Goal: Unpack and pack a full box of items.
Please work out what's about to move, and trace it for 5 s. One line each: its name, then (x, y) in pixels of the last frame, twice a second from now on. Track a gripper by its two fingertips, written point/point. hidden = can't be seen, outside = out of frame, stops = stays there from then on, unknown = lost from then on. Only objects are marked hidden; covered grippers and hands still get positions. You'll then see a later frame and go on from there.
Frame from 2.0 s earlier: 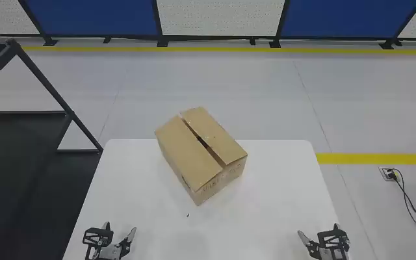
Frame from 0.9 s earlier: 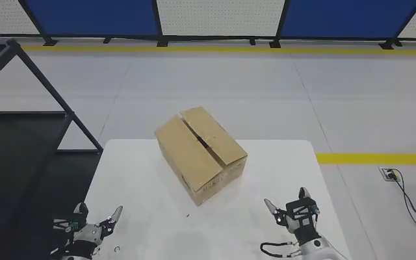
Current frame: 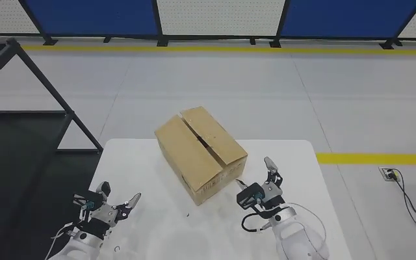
brown cardboard box: (202, 156) (202, 156) (202, 156) (202, 156) (201, 156) (199, 161) (198, 166) (198, 171) (200, 175) (201, 176) (202, 178)
robot's left gripper: (103, 183)/(141, 195) (104, 182)/(143, 194) (103, 184)/(141, 195) (104, 184)/(143, 195) (103, 184)/(141, 194) (100, 184)/(139, 193) (96, 183)/(135, 191) (90, 184)/(130, 191) (91, 185)/(131, 193) (100, 185)/(138, 202) (102, 184)/(139, 201)
robot's right gripper: (236, 181)/(270, 156) (231, 178)/(263, 153) (225, 171)/(250, 147) (224, 161)/(235, 148) (224, 154)/(225, 153) (226, 153)/(226, 153) (230, 156)/(230, 156) (235, 161)/(235, 161) (239, 166)/(239, 166) (237, 173)/(245, 156) (245, 182)/(270, 145)

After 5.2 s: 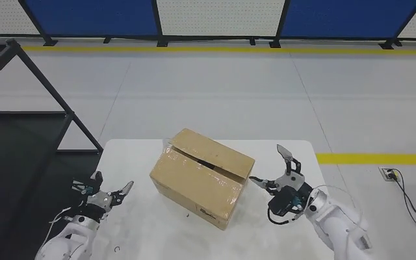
robot's left gripper: (96, 173)/(134, 183) (113, 159)/(148, 171) (121, 160)/(154, 174) (124, 165)/(157, 181) (126, 171)/(159, 188) (128, 175)/(161, 194) (96, 181)/(134, 189) (91, 168)/(133, 176) (123, 150)/(154, 167) (135, 144)/(163, 162) (136, 139)/(165, 156)
robot's right gripper: (249, 179)/(280, 143) (253, 181)/(288, 147) (264, 183)/(291, 154) (249, 181)/(272, 152) (243, 177)/(264, 147) (249, 167)/(274, 140) (257, 157)/(290, 133) (258, 158)/(292, 134) (267, 163)/(304, 143) (268, 163)/(306, 143) (270, 164)/(309, 145)

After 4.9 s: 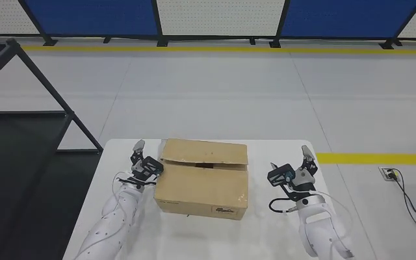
robot's left gripper: (138, 139)/(166, 157) (125, 138)/(158, 151) (109, 144)/(146, 150) (97, 156)/(137, 156) (91, 164)/(131, 161) (96, 167)/(133, 166) (99, 170)/(136, 178) (101, 171)/(136, 188) (114, 161)/(145, 179) (131, 159)/(157, 180) (136, 153)/(162, 173)
robot's right gripper: (270, 164)/(309, 145) (267, 162)/(305, 142) (265, 159)/(301, 138) (262, 157)/(297, 135) (260, 157)/(294, 134) (259, 157)/(293, 135) (257, 158)/(291, 135) (255, 158)/(287, 134) (255, 160)/(289, 137) (260, 162)/(295, 141) (261, 161)/(297, 140)

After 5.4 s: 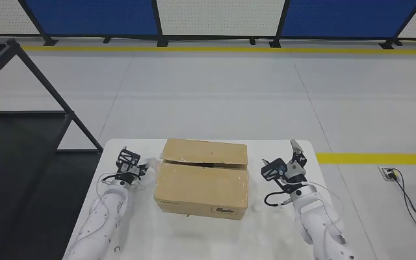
robot's left gripper: (121, 147)/(153, 160) (98, 147)/(137, 150) (76, 158)/(120, 152) (69, 172)/(114, 161) (70, 173)/(113, 164) (69, 177)/(110, 170) (74, 183)/(114, 179) (80, 186)/(118, 190) (85, 190)/(124, 200) (111, 182)/(147, 198) (130, 179)/(161, 199)
robot's right gripper: (262, 160)/(297, 139) (260, 159)/(295, 136) (260, 159)/(294, 136) (259, 158)/(292, 135) (258, 158)/(292, 135) (258, 159)/(292, 135) (255, 158)/(288, 133) (254, 157)/(285, 132) (253, 157)/(285, 133) (256, 158)/(289, 135) (260, 162)/(293, 139)

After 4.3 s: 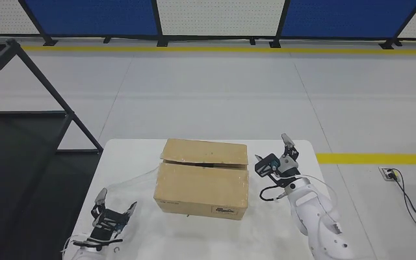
robot's left gripper: (99, 188)/(137, 203) (127, 178)/(159, 197) (123, 180)/(157, 198) (92, 186)/(140, 198) (80, 185)/(131, 198) (89, 179)/(138, 194) (98, 173)/(142, 192) (108, 172)/(138, 188) (112, 173)/(131, 185) (125, 185)/(130, 183) (122, 184)/(114, 176)
robot's right gripper: (255, 156)/(287, 133) (259, 161)/(292, 138) (259, 163)/(290, 139) (261, 164)/(294, 134) (260, 179)/(286, 140) (265, 174)/(295, 137) (267, 171)/(293, 135) (263, 170)/(279, 139) (263, 168)/(272, 141) (267, 166)/(266, 156) (269, 175)/(264, 166)

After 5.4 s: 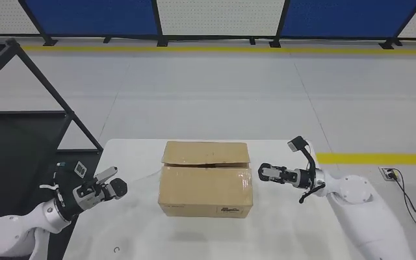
brown cardboard box: (205, 180) (205, 180) (205, 184) (205, 192) stops
robot's left gripper: (125, 185)/(114, 167) (125, 184)/(112, 167) (125, 184)/(112, 167) (125, 184)/(112, 167) (125, 184)/(112, 167) (125, 184)/(112, 167) (125, 184)/(112, 167) (125, 184)/(112, 167) (125, 184)/(112, 167) (120, 177)/(99, 162) (120, 177)/(99, 162)
robot's right gripper: (263, 171)/(259, 171) (253, 173)/(250, 173) (250, 208)/(240, 193) (252, 248)/(246, 223) (250, 252)/(246, 231) (247, 257)/(244, 235) outside/(241, 238) (260, 243)/(243, 214) (273, 170)/(257, 176) (255, 156)/(249, 174) (249, 139)/(243, 160)

